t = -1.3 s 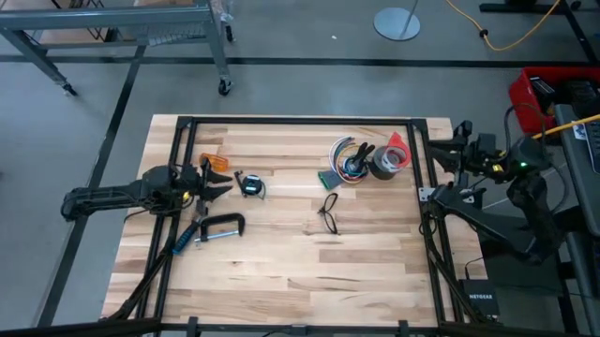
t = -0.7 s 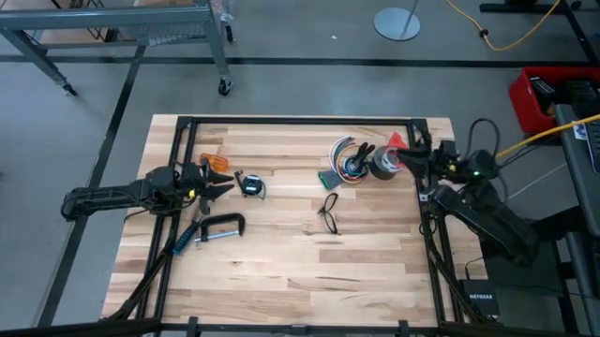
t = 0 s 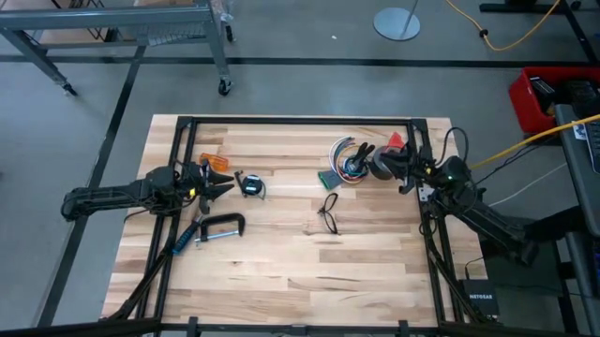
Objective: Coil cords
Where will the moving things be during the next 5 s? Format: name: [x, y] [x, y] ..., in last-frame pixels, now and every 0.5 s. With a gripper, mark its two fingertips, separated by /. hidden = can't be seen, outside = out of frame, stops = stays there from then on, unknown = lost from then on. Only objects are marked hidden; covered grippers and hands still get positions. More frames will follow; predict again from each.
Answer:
robot's right gripper: [380, 158]/[380, 155] [371, 172]/[371, 171] [368, 182]/[368, 181] stops

